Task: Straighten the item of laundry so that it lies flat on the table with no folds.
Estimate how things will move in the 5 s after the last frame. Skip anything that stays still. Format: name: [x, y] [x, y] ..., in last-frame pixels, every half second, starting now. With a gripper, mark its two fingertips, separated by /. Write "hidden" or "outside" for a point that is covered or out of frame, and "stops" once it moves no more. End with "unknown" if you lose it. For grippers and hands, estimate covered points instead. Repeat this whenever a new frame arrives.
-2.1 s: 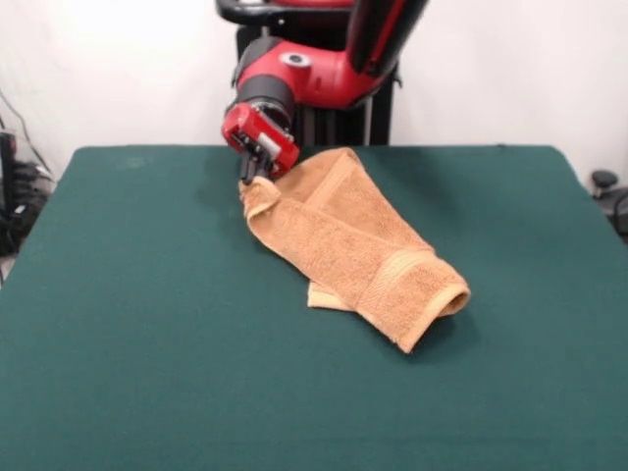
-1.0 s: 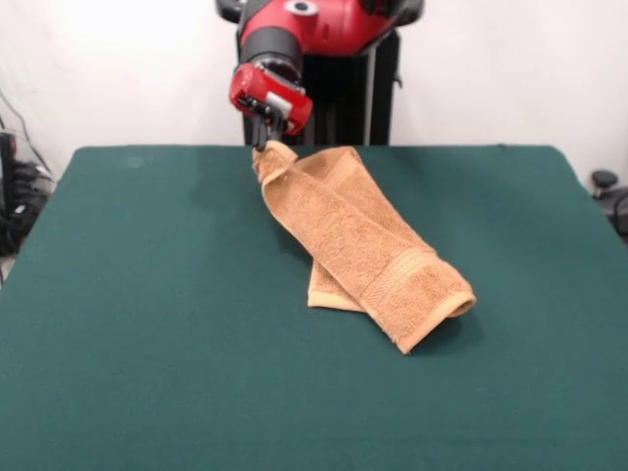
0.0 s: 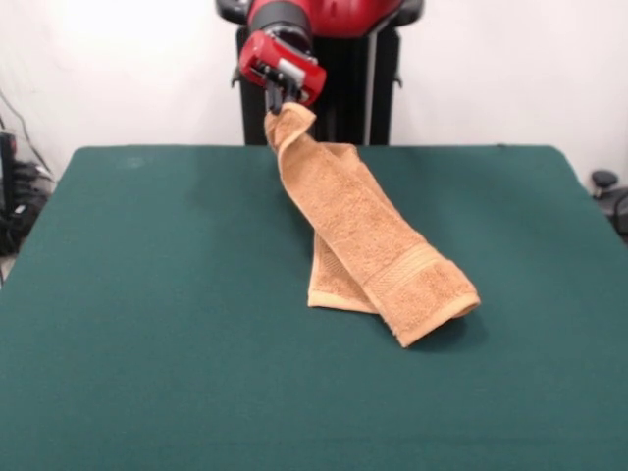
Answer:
orange towel: [368, 233] [372, 228] [374, 225] [381, 226] [393, 230] [398, 232] [401, 231] [405, 231] [408, 232] [414, 231] [417, 232]
robot gripper: [276, 113]/[285, 116] [291, 99]/[300, 102] [301, 92]/[309, 95] [315, 94]/[323, 97] [340, 102]/[346, 106] [349, 105]/[354, 110] [359, 99]/[363, 103] [368, 99]/[373, 104] [378, 105]/[382, 109] [397, 102]/[401, 106] [414, 102]/[417, 107]

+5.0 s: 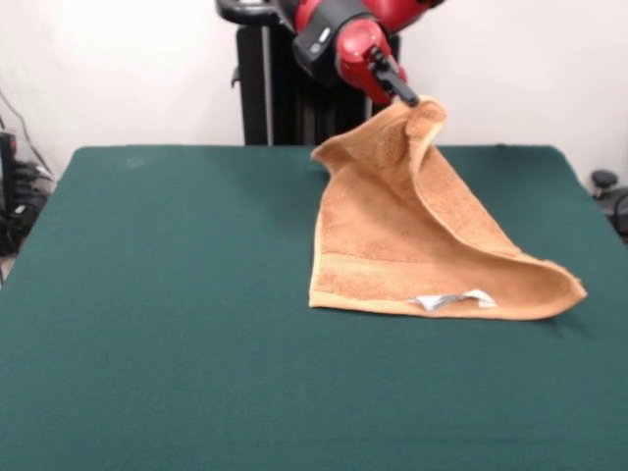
orange towel: [417, 232] [420, 235] [423, 233] [426, 229] [439, 221] [460, 210] [472, 203] stops
robot gripper: [414, 102]/[417, 107] [425, 113]/[428, 117] [452, 113]/[455, 117] [475, 112]/[478, 116] [507, 109]/[509, 113] [538, 102]/[541, 106] [548, 96]/[551, 99] [551, 90]/[554, 94] stops

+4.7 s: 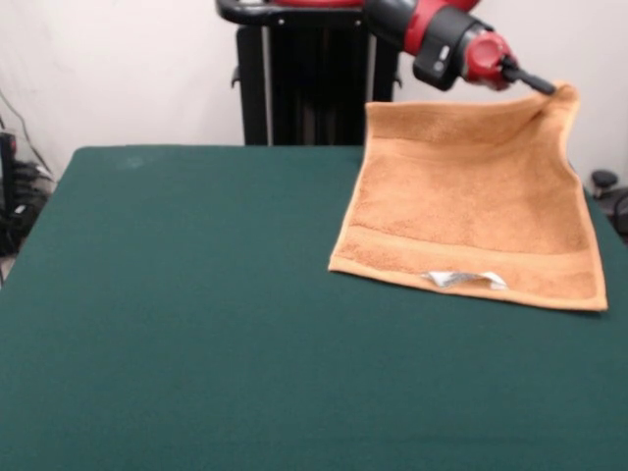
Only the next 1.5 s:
orange towel: [475, 200] [475, 200] [473, 211] [471, 219]

